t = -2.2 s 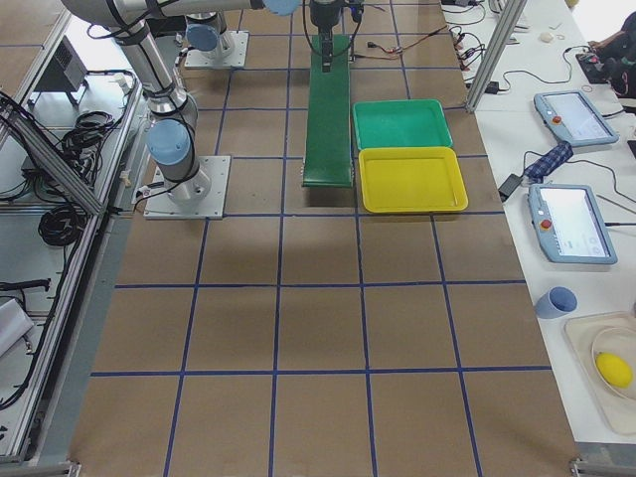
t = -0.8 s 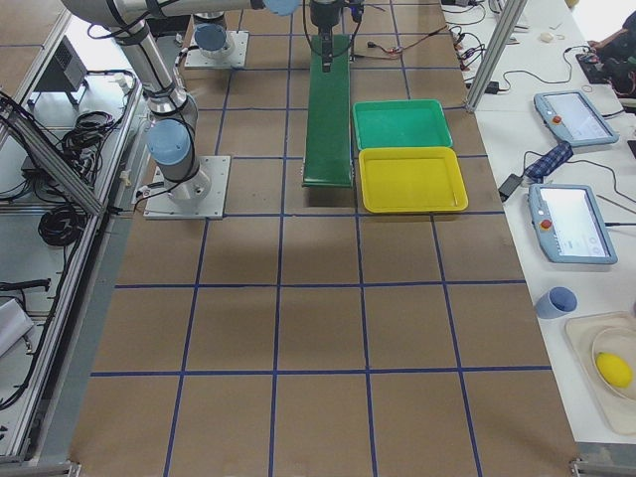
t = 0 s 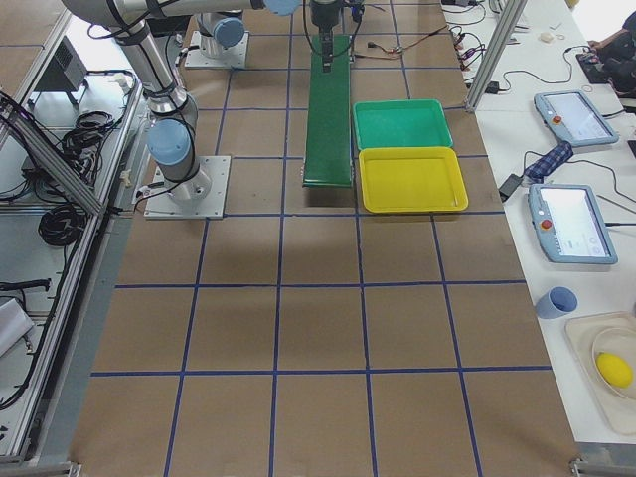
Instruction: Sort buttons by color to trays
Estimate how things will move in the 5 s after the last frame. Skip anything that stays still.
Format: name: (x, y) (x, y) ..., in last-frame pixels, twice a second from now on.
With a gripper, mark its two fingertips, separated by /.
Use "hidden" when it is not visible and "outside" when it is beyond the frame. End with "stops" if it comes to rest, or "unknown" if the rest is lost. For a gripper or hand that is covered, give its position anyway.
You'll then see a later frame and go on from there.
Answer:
robot's left gripper: outside/(348, 2) (335, 5)/(340, 13) (330, 9)/(337, 17) (327, 14)/(334, 22) (327, 18)/(332, 24) (328, 13)/(331, 17) (333, 16)/(337, 20) (331, 31)/(337, 35) (326, 38)/(333, 42) (325, 39)/(335, 45) (332, 17)/(344, 26)

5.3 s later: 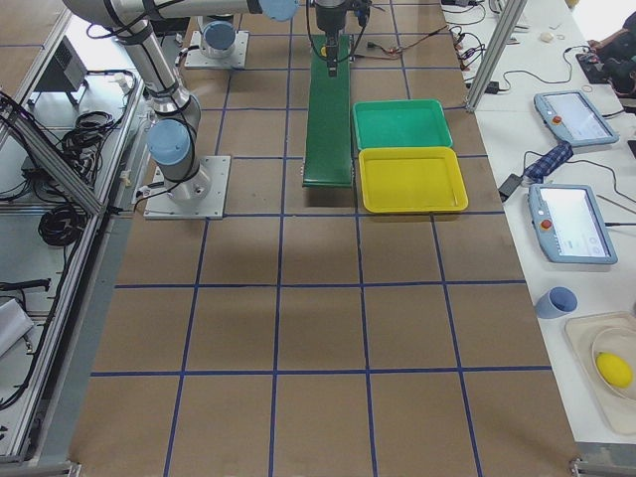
yellow push button: (325, 49) (325, 52) hidden hidden hidden hidden (325, 66) hidden hidden hidden hidden
robot's left gripper: (341, 4)/(348, 14) outside/(346, 3) outside outside outside/(326, 3) (334, 1)/(328, 3) outside (340, 9)/(331, 9) (335, 36)/(324, 36) (333, 42)/(319, 43) (344, 19)/(324, 22)
robot's right gripper: (333, 57)/(333, 76) (331, 60)/(332, 79) (328, 60)/(332, 78) (325, 63)/(331, 81) (313, 74)/(325, 91) (306, 89)/(326, 102) (300, 107)/(323, 115) (302, 125)/(328, 130) (307, 132)/(333, 136) stops

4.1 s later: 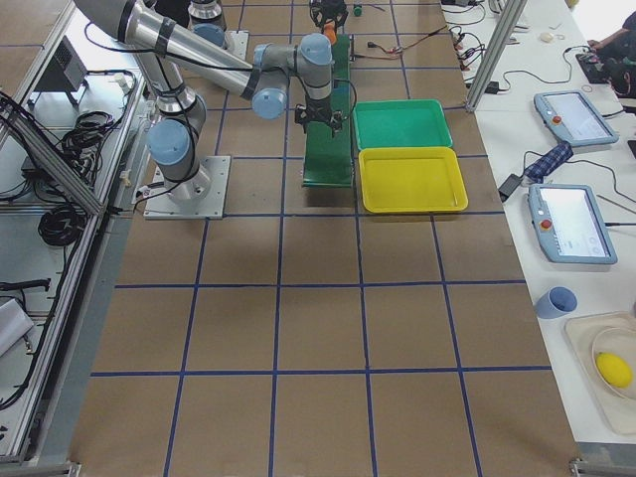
green push button: (357, 10) (357, 10) (357, 10) (357, 10) (357, 10) (357, 10) (357, 10) (358, 10) (361, 7) (359, 6) (347, 20)
robot's left gripper: (334, 39)/(322, 39) (335, 41)/(319, 42) (345, 10)/(326, 15) outside outside/(356, 3) (373, 8)/(358, 11) (367, 9)/(353, 11) (364, 14)/(351, 15) (361, 12)/(355, 13) (362, 10)/(355, 11) (344, 33)/(336, 34)

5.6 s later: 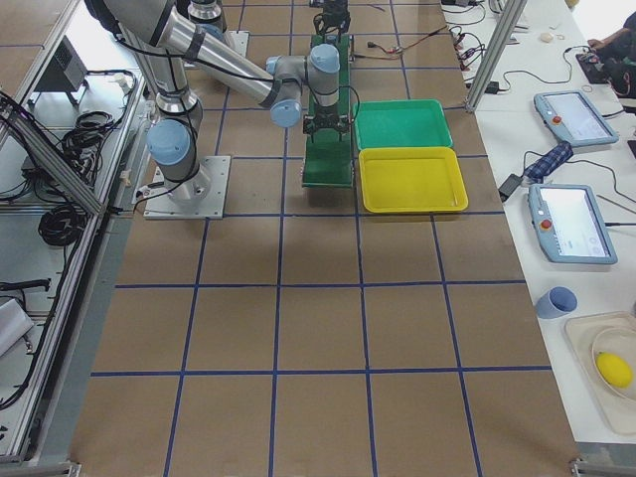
yellow push button: hidden hidden (337, 10) (337, 10) (338, 10) (341, 11) (343, 12) (342, 16) (340, 23) (336, 31) (331, 41)
robot's left gripper: (338, 45)/(324, 46) (343, 30)/(323, 34) (346, 2)/(328, 5) outside (347, 8)/(331, 10) (346, 13)/(330, 15) (341, 17)/(334, 17) (345, 12)/(339, 13) (346, 21)/(339, 21) (338, 34)/(330, 35) (336, 43)/(324, 43)

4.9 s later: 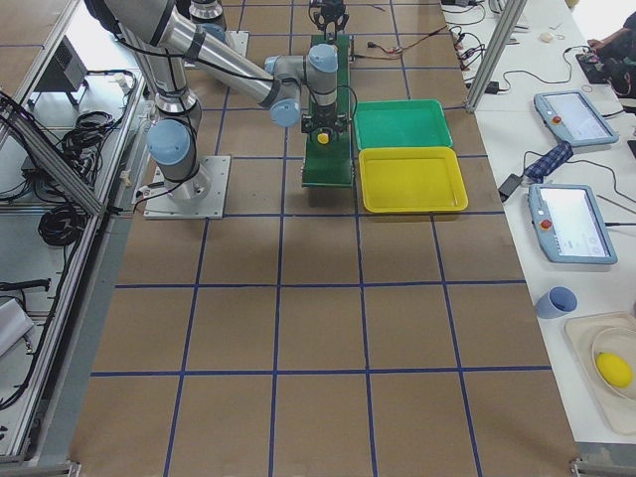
yellow push button: (323, 136) (323, 140) (333, 138) (351, 147) (371, 159) (387, 176) (394, 196) stops
yellow push button: (331, 41) hidden hidden hidden hidden (332, 64) (332, 66) hidden hidden hidden hidden
dark push button: (317, 3) (317, 3) (317, 3) (317, 3) (317, 3) (317, 3) (317, 3) (319, 2) (321, 1) (329, 0) (333, 13)
robot's left gripper: (334, 42)/(325, 42) (341, 38)/(321, 40) (341, 10)/(322, 14) outside/(325, 3) outside/(325, 6) (328, 3)/(322, 10) (323, 4)/(319, 12) (319, 7)/(316, 13) (320, 6)/(319, 10) (331, 2)/(330, 6) (341, 17)/(340, 21)
robot's right gripper: (312, 141)/(336, 141) (316, 142)/(334, 142) (327, 143)/(336, 142) (359, 143)/(369, 143) (377, 167)/(388, 166) (375, 173)/(391, 173) (364, 169)/(392, 168) (339, 162)/(366, 161) (317, 154)/(343, 152) (314, 148)/(339, 147) (313, 146)/(339, 146)

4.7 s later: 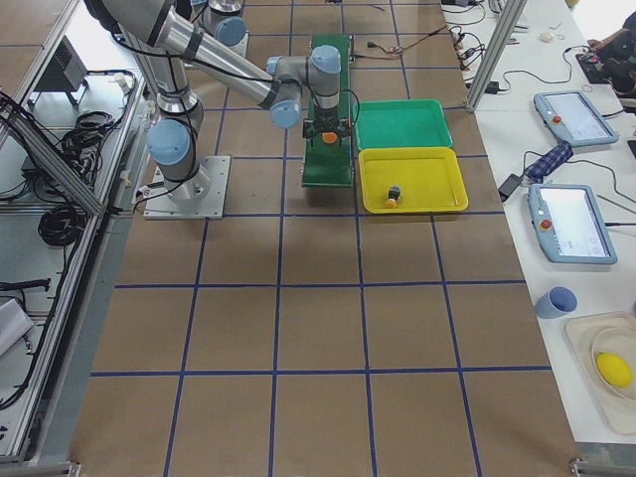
orange cylinder: (329, 132) (329, 136) (329, 139) (329, 143) (329, 147) (328, 150) (328, 153) (328, 157) (328, 161) (328, 165) (328, 169)
dark push button: (333, 0) (332, 19) (332, 38) (332, 44) (332, 47) hidden hidden hidden hidden hidden hidden
robot's left gripper: (337, 4)/(335, 8) (339, 24)/(339, 28) (332, 42)/(332, 46) (333, 33)/(334, 43) (338, 3)/(338, 12) outside outside outside/(316, 3) outside/(316, 1) outside/(339, 2) (350, 23)/(349, 28)

